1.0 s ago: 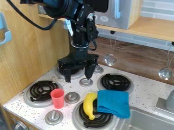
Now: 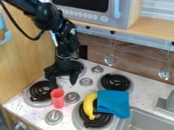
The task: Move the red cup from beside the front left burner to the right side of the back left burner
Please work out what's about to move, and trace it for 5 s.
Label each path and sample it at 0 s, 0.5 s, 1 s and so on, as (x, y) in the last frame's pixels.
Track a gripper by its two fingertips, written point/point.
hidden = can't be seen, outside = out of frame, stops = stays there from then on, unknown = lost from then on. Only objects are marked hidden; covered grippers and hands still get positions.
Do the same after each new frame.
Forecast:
red plastic cup: (58, 98) (58, 98) (59, 97) (60, 97) (60, 96) (62, 92) (67, 72) (71, 71) (75, 69) (80, 69) (86, 69)
black robot gripper: (55, 89)/(73, 85) (48, 93)/(66, 90) (47, 97)/(64, 93) (48, 101)/(63, 96) (51, 100)/(60, 97) (55, 94)/(59, 92) (60, 75)/(63, 74) (64, 74)/(68, 72) (69, 72)/(72, 71) (74, 71)/(77, 70) (82, 72)/(84, 70)

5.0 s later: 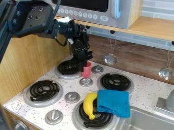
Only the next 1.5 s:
black robot gripper: (82, 72)/(84, 70) (84, 71)/(86, 70) (83, 73)/(86, 71) (81, 79)/(88, 73)

